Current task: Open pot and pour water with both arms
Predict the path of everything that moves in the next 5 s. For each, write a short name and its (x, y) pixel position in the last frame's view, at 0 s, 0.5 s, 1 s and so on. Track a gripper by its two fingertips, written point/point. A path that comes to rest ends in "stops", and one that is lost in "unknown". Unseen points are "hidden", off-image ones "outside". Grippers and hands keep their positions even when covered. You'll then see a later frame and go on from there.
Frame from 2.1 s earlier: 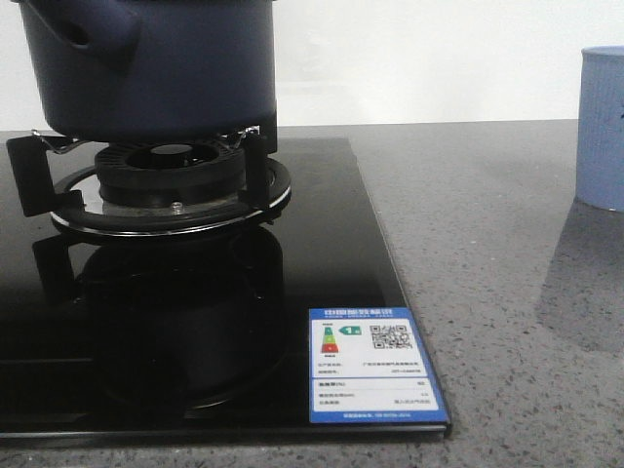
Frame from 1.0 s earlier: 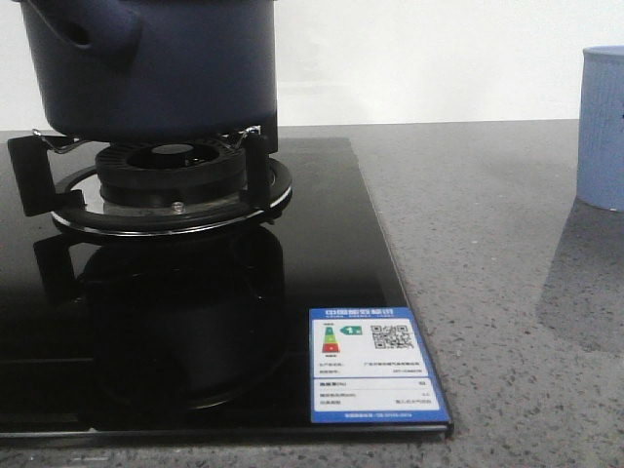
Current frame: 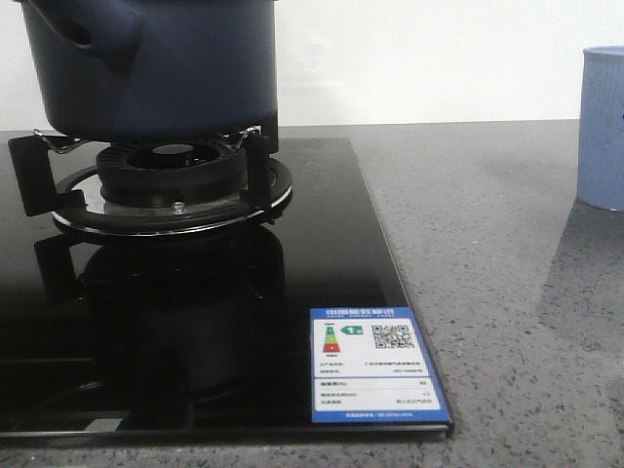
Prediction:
light blue ribbed cup: (618, 130) (618, 130) (618, 130) (616, 129) (612, 115) (609, 94) hidden hidden hidden hidden hidden
right gripper: outside (607, 110)/(622, 97) (563, 137)/(612, 115) (561, 149)/(603, 127) (558, 144)/(594, 123) (555, 127)/(589, 107) outside outside outside outside outside

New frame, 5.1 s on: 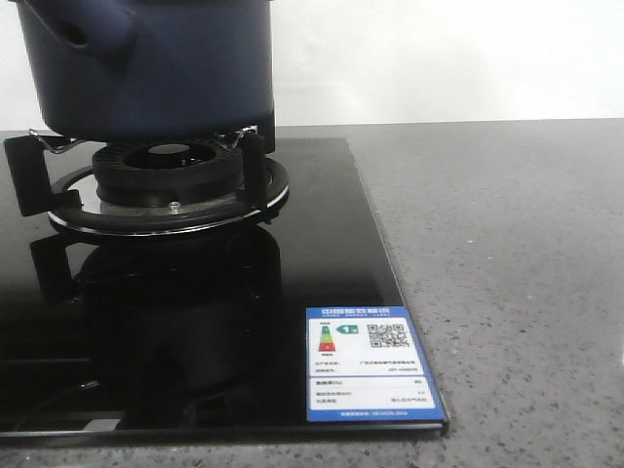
light blue ribbed cup: hidden hidden hidden hidden hidden hidden (618, 8) (585, 39) (530, 77) (526, 90) (521, 102)
right gripper: outside outside outside outside outside outside (582, 8)/(614, 0) (536, 66)/(565, 55) (483, 112)/(511, 96) (476, 113)/(506, 96) (469, 114)/(501, 97)

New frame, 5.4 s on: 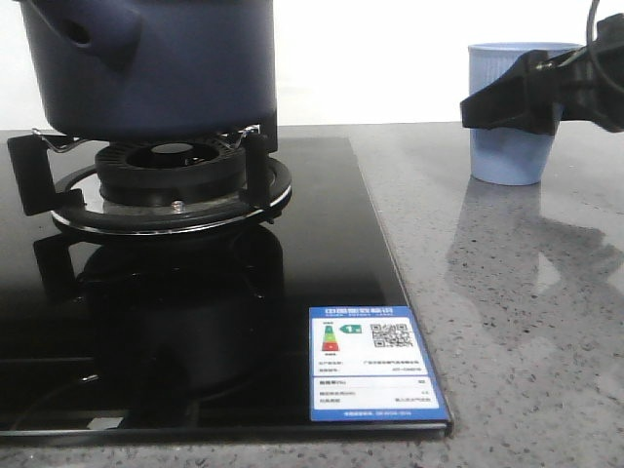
right gripper: (463, 114)/(497, 97) (520, 146)/(609, 112) (599, 131)/(622, 107) (602, 114)/(622, 93) (601, 113)/(622, 91) (600, 110)/(622, 89) (607, 78)/(622, 60) outside outside outside outside

